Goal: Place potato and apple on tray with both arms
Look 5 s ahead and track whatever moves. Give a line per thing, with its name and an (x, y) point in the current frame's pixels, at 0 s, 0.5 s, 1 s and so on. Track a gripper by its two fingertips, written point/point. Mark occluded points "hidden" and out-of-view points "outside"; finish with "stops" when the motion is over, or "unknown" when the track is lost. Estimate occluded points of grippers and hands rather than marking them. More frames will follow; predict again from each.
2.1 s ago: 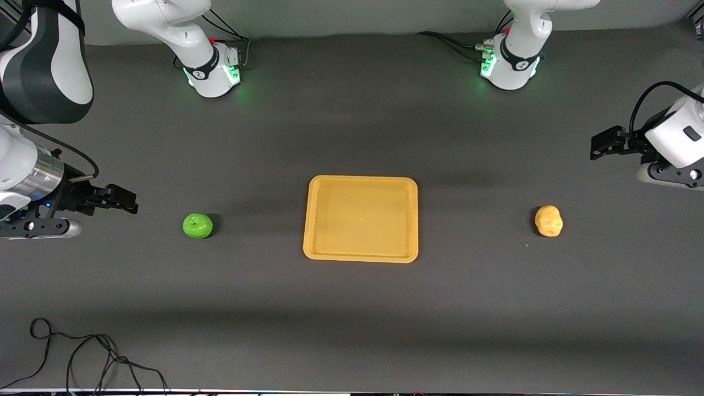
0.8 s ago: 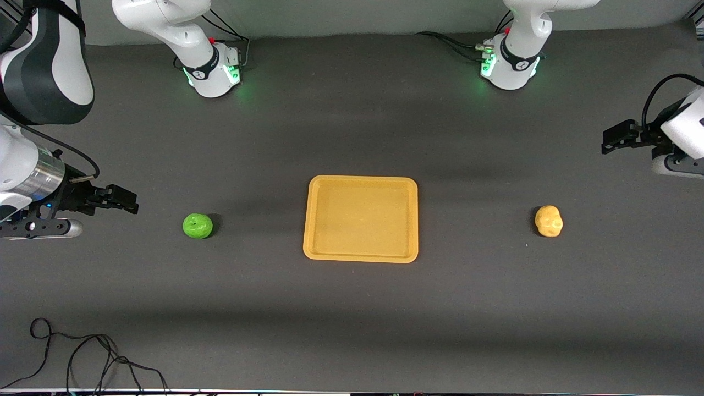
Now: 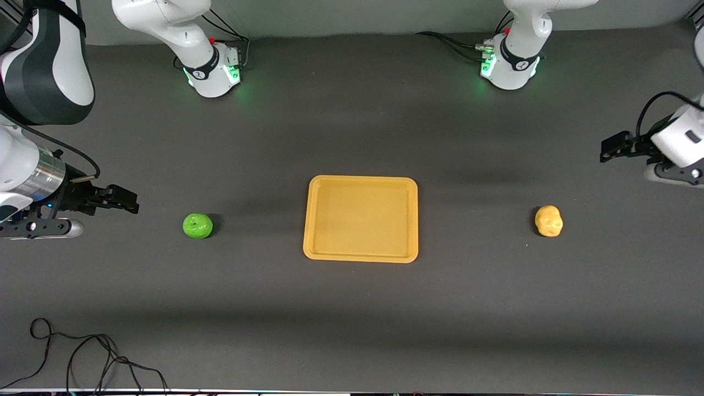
yellow potato: (549, 221) (549, 221) (549, 221) (551, 221) (554, 222) (577, 215) (524, 210) (430, 209) (382, 213) (377, 219) (377, 219)
robot's left gripper: (603, 159)/(646, 165) (575, 194)/(611, 199) (545, 219)/(577, 224) (538, 222)/(568, 227) (543, 226)/(564, 228) (570, 215)/(595, 218) (515, 220)/(541, 221) (396, 213)/(421, 212) (361, 221)/(382, 221) stops

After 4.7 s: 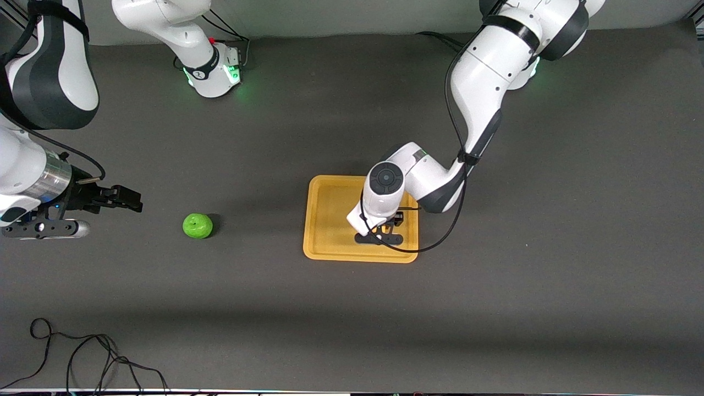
robot's left gripper: (365, 225)/(385, 225) (365, 224)/(387, 224) (366, 220)/(395, 220) (367, 195)/(402, 195) (476, 177)/(519, 178) (555, 168)/(598, 172) (594, 159)/(638, 164) stops
robot's right gripper: (101, 209)/(140, 208) (101, 209)/(140, 208) (101, 209)/(140, 208) (101, 210)/(140, 209) (100, 209)/(139, 208) (90, 201)/(130, 199) (106, 209)/(143, 208) (138, 226)/(171, 225) (162, 233)/(192, 234) (180, 233)/(208, 233) (187, 229)/(213, 229)

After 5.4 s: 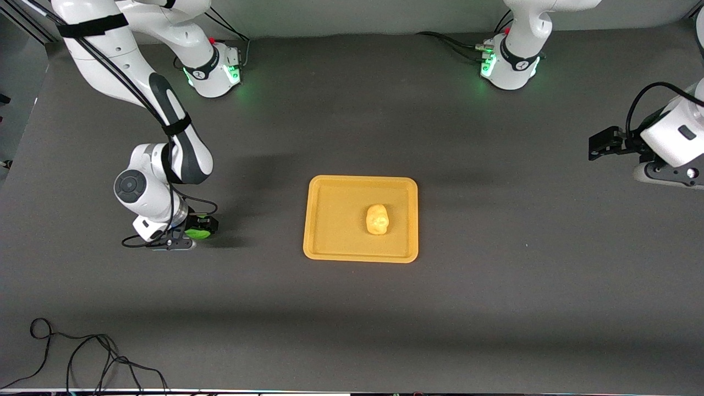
green apple: (198, 225) (193, 235) (245, 233) (302, 231) (342, 230) stops
robot's right gripper: (189, 231)/(212, 231) (183, 240)/(209, 239) (237, 228)/(264, 233) (306, 228)/(330, 238) (331, 228)/(352, 239) (332, 225)/(358, 237) (322, 236)/(350, 247) (261, 243)/(294, 252) (196, 229)/(231, 233) (154, 206)/(188, 208) (121, 191)/(157, 192)

